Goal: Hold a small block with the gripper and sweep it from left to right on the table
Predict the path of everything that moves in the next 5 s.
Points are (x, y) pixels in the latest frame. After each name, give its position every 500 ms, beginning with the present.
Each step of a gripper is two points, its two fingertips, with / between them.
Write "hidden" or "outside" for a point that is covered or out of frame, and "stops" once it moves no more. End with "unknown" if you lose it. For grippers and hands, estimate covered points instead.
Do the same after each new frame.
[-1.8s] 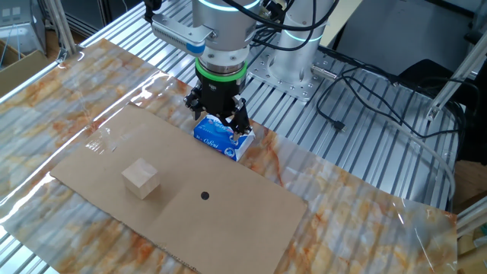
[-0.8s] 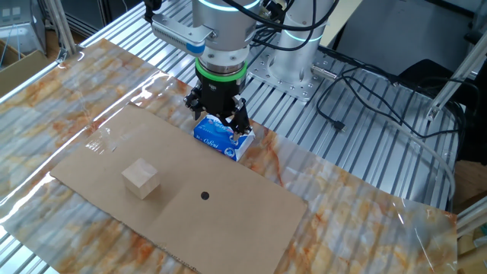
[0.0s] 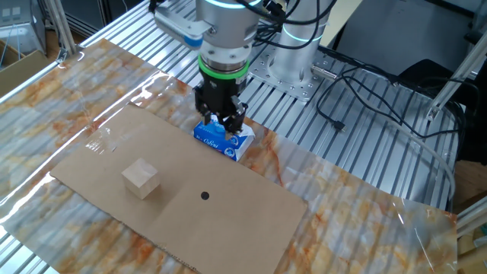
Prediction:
gripper: (228, 137)/(208, 122) (219, 134)/(214, 129) (209, 131)/(209, 131) (199, 134)/(199, 134) (183, 141)/(183, 141) (168, 149)/(168, 149) (149, 159)/(149, 159) (146, 163)/(146, 163) stops

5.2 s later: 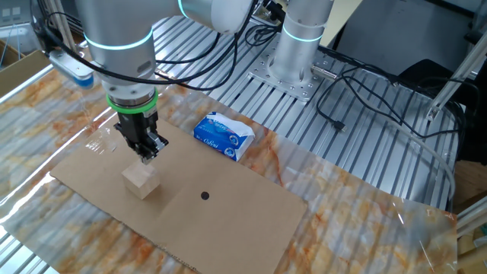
gripper: (146, 161)/(146, 161) (146, 162)/(146, 162) (145, 162)/(145, 162) (146, 161)/(146, 161) (146, 162)/(145, 162) (151, 164)/(141, 157) (155, 167)/(137, 154) (155, 169)/(138, 155) (154, 172)/(136, 159) (150, 175)/(131, 162) (148, 179)/(129, 166)

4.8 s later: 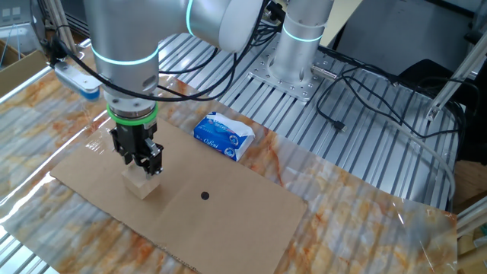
small wooden block: (141, 179) (141, 179) (141, 179) (141, 179) (141, 179) (142, 179) (144, 180) (145, 180) (148, 182) (152, 184) (155, 186)
gripper: (149, 177)/(130, 164) (147, 181)/(128, 168) (145, 184)/(126, 171) (143, 189)/(125, 175) (142, 189)/(125, 176) (145, 191)/(128, 177) (146, 191)/(131, 178) (147, 191)/(131, 178) (148, 192)/(132, 179) (153, 195)/(137, 182) (158, 196)/(142, 183)

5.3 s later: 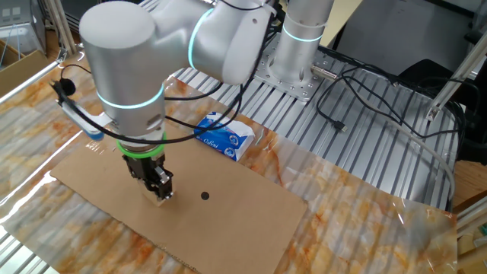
small wooden block: (157, 186) (166, 189) (177, 193) (187, 197) (197, 199) (207, 202) (216, 204) (229, 207) (237, 208) stops
gripper: (160, 197)/(144, 184) (169, 200)/(153, 186) (180, 204)/(164, 189) (189, 210)/(175, 193) (200, 212)/(186, 195) (211, 215)/(198, 197) (221, 219)/(208, 201) (232, 220)/(219, 202) (239, 221)/(227, 202) stops

